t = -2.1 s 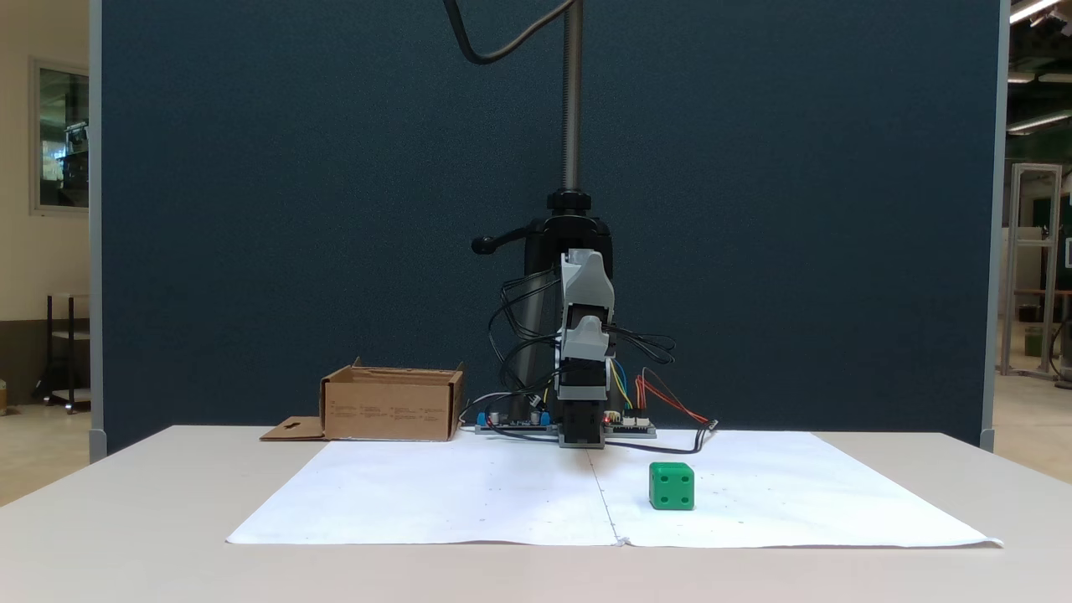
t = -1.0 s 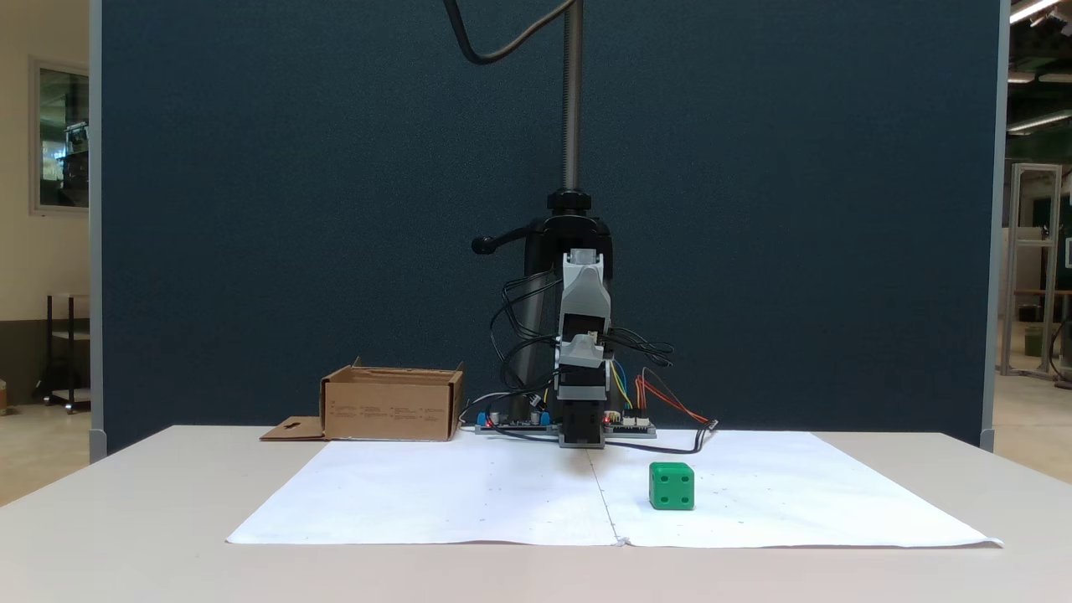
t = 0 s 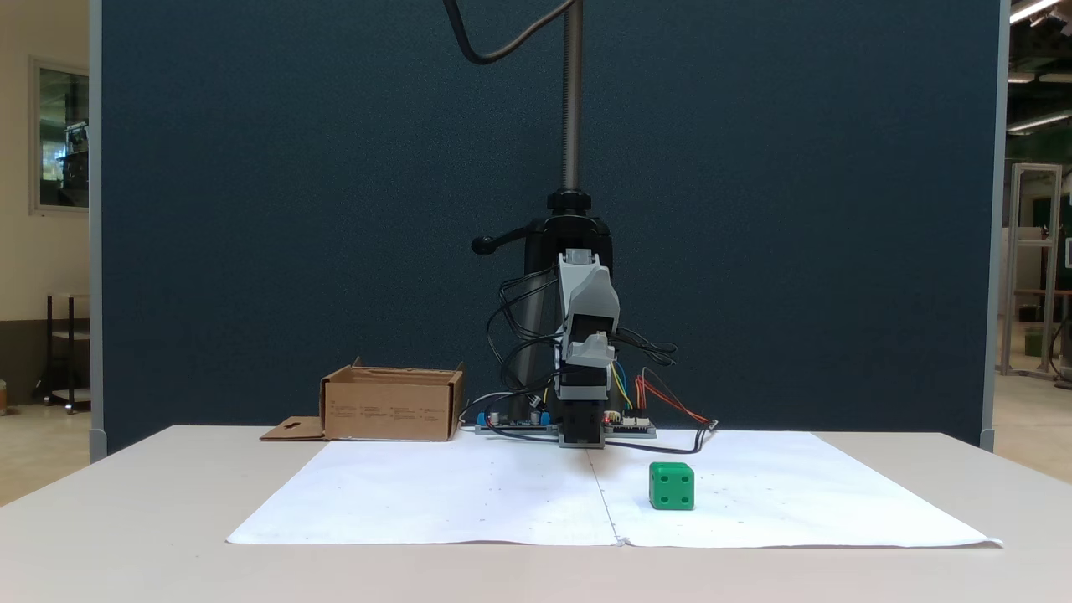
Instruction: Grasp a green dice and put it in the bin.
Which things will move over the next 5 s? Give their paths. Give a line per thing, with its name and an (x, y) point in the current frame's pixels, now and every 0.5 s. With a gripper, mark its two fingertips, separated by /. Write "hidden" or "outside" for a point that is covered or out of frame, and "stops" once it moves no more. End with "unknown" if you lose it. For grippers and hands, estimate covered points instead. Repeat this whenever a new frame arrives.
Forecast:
gripper: (602, 239)/(601, 283) (600, 247)/(597, 296) (599, 239)/(594, 296) (579, 279)/(580, 325) (591, 299)/(592, 326) (627, 280)/(632, 310) (658, 324)/(660, 345) (668, 357)/(669, 373) (669, 378)/(671, 395) (681, 405)/(681, 420) (707, 415)/(702, 431)

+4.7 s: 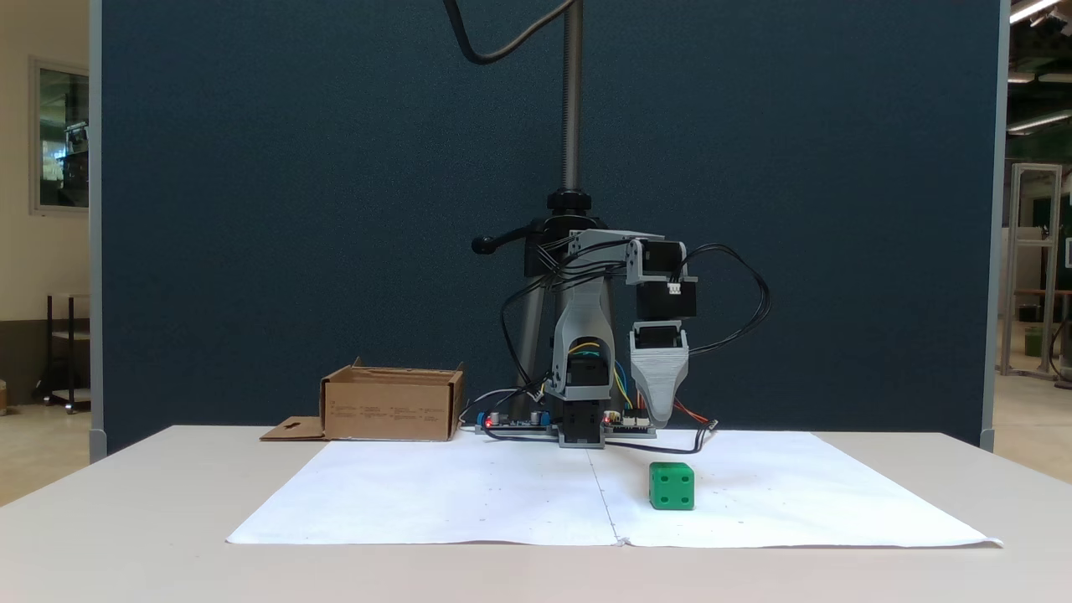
green dice: (672, 486) (672, 486) (672, 486) (672, 486) (672, 486) (672, 486) (672, 486) (672, 486) (666, 486) (590, 381) (465, 296)
gripper: (699, 402)/(695, 418) (708, 418)/(703, 434) (709, 447)/(704, 459) (706, 478)/(701, 485) (708, 500)/(703, 504) (701, 501)/(698, 505) (699, 502)/(697, 506) (705, 504)/(702, 506) (702, 509)/(701, 510) (615, 376)/(619, 388) (415, 260)/(433, 279)

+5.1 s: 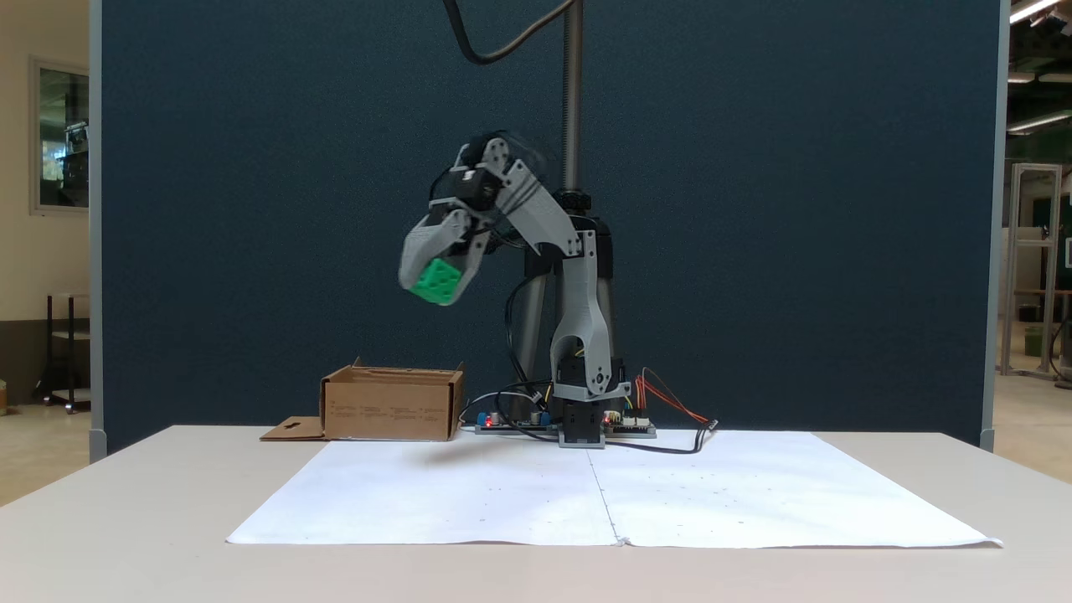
gripper: (377, 255)/(397, 274) (331, 287)/(351, 300) (343, 336)/(364, 343) (333, 346)/(372, 356) (322, 265)/(358, 292) (408, 205)/(432, 255) (556, 311)/(563, 359) (601, 326)/(601, 380) (600, 352)/(600, 405) (597, 301)/(599, 357) (594, 243)/(597, 289)

